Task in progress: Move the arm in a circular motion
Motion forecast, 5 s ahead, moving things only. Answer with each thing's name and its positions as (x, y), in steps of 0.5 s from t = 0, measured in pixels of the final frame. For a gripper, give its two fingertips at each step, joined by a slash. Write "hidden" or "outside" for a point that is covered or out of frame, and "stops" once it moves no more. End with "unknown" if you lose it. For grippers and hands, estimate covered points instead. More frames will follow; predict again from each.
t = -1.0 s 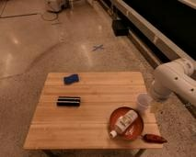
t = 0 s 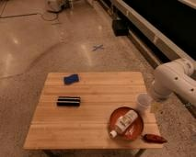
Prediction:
robot's right gripper: (150, 111)/(146, 93) (150, 111)/(146, 93) (150, 111)/(146, 93) (145, 107)/(139, 90) (125, 99)/(118, 83) (101, 97)/(92, 83) (83, 108)/(71, 94) (90, 128)/(73, 115) (115, 136)/(98, 122) (139, 129)/(124, 113) (150, 113)/(138, 97)

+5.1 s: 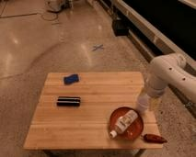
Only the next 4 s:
robot's right gripper: (149, 110)/(137, 94) (136, 96)/(127, 82) (114, 91)/(106, 79) (96, 98)/(85, 87) (92, 116)/(76, 105) (104, 130)/(86, 118) (124, 131)/(107, 116) (143, 123)/(129, 107) (142, 110)/(132, 95)

